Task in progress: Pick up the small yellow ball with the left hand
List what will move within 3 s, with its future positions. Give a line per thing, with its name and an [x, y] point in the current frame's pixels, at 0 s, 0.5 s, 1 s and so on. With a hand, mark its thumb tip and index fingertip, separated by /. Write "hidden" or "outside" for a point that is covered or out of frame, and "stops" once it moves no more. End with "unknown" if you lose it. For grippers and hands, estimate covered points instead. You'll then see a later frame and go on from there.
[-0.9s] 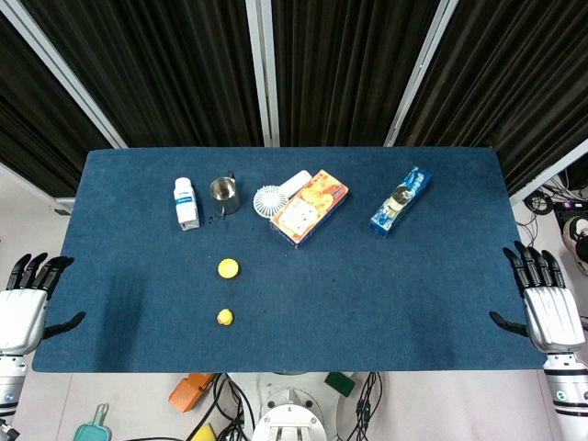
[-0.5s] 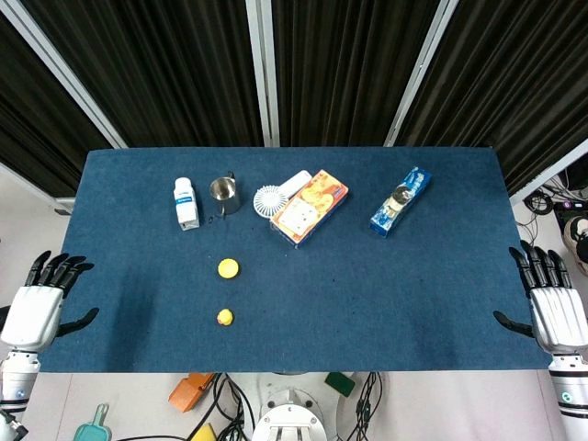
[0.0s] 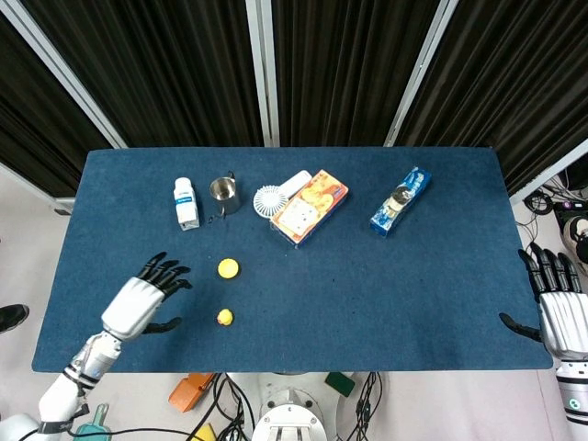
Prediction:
small yellow ball: [225, 317] [225, 317] [225, 316] [225, 309] [230, 277] [228, 267] [228, 267]
left robot hand: [181, 320]/[192, 287] [218, 331]/[235, 300] [220, 325]/[233, 305] [222, 317]/[232, 299] [227, 285]/[235, 266] [224, 275]/[232, 256] [224, 275]/[232, 255]

